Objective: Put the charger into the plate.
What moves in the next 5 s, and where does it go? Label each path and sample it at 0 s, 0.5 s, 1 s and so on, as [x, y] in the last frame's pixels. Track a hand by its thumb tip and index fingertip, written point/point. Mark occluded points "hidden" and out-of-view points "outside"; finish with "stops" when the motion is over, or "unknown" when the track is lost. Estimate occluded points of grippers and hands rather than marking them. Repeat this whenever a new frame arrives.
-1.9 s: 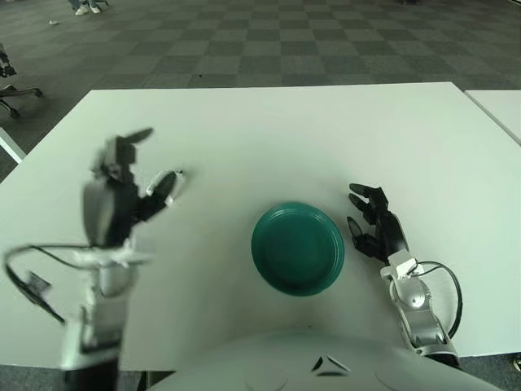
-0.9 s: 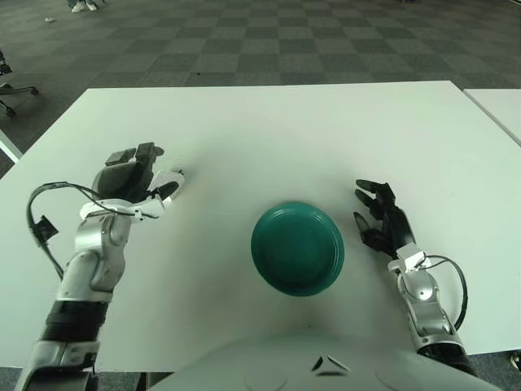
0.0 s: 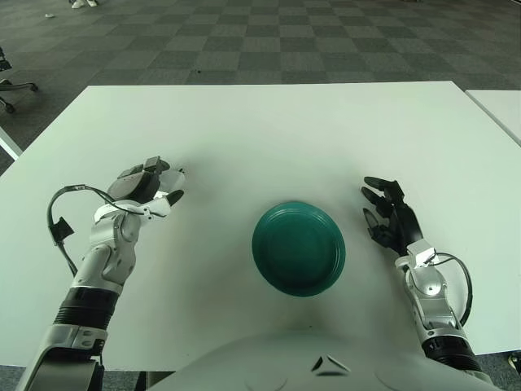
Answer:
white charger: [167, 183] [167, 182] [166, 179] [164, 177] [164, 176] [164, 176] [164, 175] [164, 174] [164, 173] [162, 172] [159, 172]
left robot hand: [183, 191]/[169, 167] [183, 191]/[170, 166] [182, 189]/[168, 164] [181, 187]/[166, 161] [180, 182]/[168, 155] [179, 180]/[169, 151] [178, 183]/[169, 154] [177, 187]/[170, 157] [176, 190]/[170, 159] [173, 190]/[166, 159] [171, 190]/[163, 158]
right robot hand: [364, 209]/[364, 178] [366, 207]/[366, 178] [367, 206]/[369, 177] [369, 204]/[371, 176] [371, 203]/[372, 175] [373, 203]/[374, 175] [375, 202]/[376, 175] [378, 202]/[378, 175] [380, 201]/[381, 175] stops

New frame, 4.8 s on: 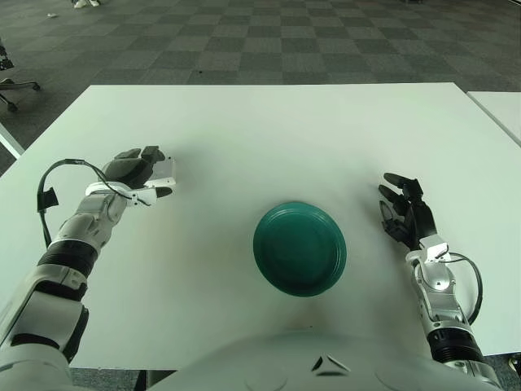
white charger: [160, 172] [158, 171] [153, 169] [150, 167] [151, 168] [153, 167] [154, 165] [157, 165] [159, 165] [173, 162] [190, 159]
left robot hand: [172, 191]/[164, 158] [170, 189]/[161, 157] [170, 185]/[158, 156] [170, 182]/[156, 155] [172, 180]/[157, 156] [173, 178]/[159, 156] [165, 178]/[157, 155] [158, 176]/[159, 154] [157, 176]/[161, 155] [168, 171]/[175, 151] [182, 165]/[192, 147]
right robot hand: [381, 200]/[383, 175] [383, 200]/[386, 176] [385, 203]/[387, 178] [386, 208]/[389, 183] [386, 222]/[390, 195] [375, 221]/[374, 194] [372, 214]/[374, 185] [371, 213]/[376, 183] [377, 216]/[381, 188] [375, 217]/[380, 189] [371, 217]/[376, 189]

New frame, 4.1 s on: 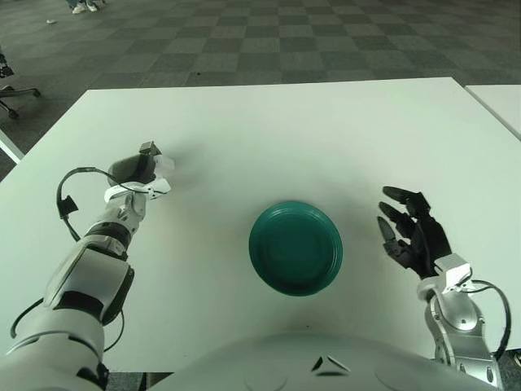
white charger: [160, 165] [177, 161] [194, 158] [209, 157] [214, 164] [231, 173] [248, 182] stops
green plate: [297, 249] [297, 249] [297, 249] [297, 249] [297, 249] [303, 263] [308, 276] [316, 282] [318, 289] [315, 289] [313, 288]
left robot hand: [157, 176]/[161, 155] [171, 170]/[178, 150] [184, 164]/[196, 146] [196, 160]/[210, 144] [201, 165]/[217, 150] [225, 176]/[242, 165] [248, 188]/[267, 180] [263, 197]/[284, 192] [265, 203]/[287, 200] [264, 202]/[285, 200] [261, 198]/[282, 197]
right robot hand: [379, 217]/[383, 189] [374, 217]/[379, 189] [370, 217]/[376, 190] [366, 217]/[372, 190] [364, 216]/[370, 188] [364, 219]/[370, 191] [365, 223]/[370, 194] [367, 221]/[372, 191] [370, 216]/[376, 188] stops

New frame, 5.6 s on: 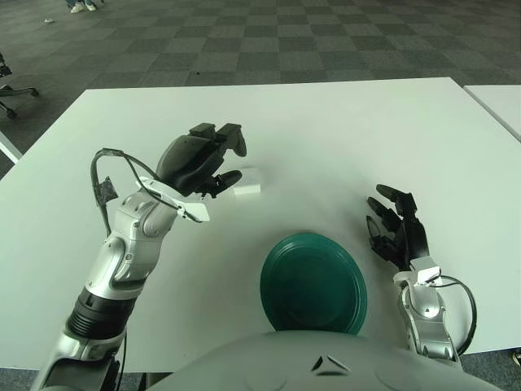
left robot hand: [241, 173]/[243, 156] [231, 189]/[231, 143] [229, 190]/[228, 144] [227, 191]/[225, 144] [228, 191]/[224, 144] [232, 190]/[226, 145] [237, 192]/[231, 148] [241, 193]/[236, 150] [245, 193]/[240, 152] [246, 193]/[241, 154] [247, 194]/[242, 159]

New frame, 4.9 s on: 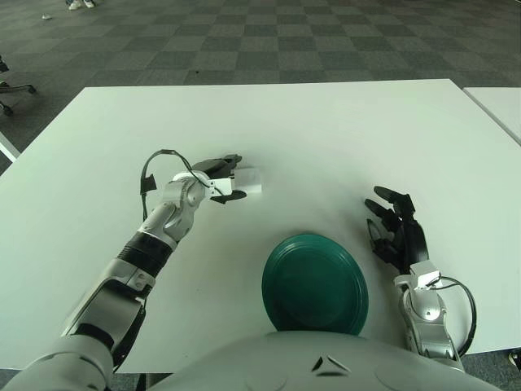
white charger: [247, 181] [248, 181] [250, 178] [250, 176] [251, 174] [259, 171] [269, 175] [270, 177] [274, 165] [285, 148] [304, 184]
left robot hand: [247, 195]/[242, 158] [247, 192]/[244, 160] [249, 189]/[246, 160] [250, 186]/[245, 160] [252, 183]/[247, 160] [262, 182]/[256, 156] [271, 188]/[267, 159] [272, 191]/[270, 161] [276, 182]/[273, 149] [287, 172]/[285, 128] [301, 209]/[306, 162]

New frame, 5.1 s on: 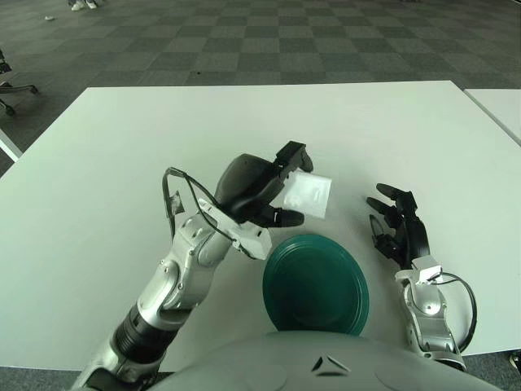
white charger: [308, 194] [320, 245] [319, 269] [317, 282] [314, 281] [311, 280] [307, 269] [301, 251] [292, 240] [287, 234] [286, 233]
green plate: [314, 288] [314, 288] [314, 288] [314, 287] [312, 285] [310, 282] [307, 272] [303, 254] [294, 236] [290, 231] [289, 231]
left robot hand: [304, 219]/[310, 171] [312, 270]/[326, 221] [306, 293]/[326, 245] [302, 305]/[325, 259] [299, 303]/[322, 258] [296, 300]/[318, 258] [297, 288]/[313, 247] [296, 270]/[306, 230] [289, 258]/[297, 221] [286, 252]/[295, 207] [285, 245]/[294, 194]
right robot hand: [370, 214]/[377, 186] [371, 214]/[379, 186] [370, 214]/[378, 185] [369, 212]/[377, 184] [371, 207]/[379, 180] [372, 202]/[380, 177] [373, 199]/[380, 174] stops

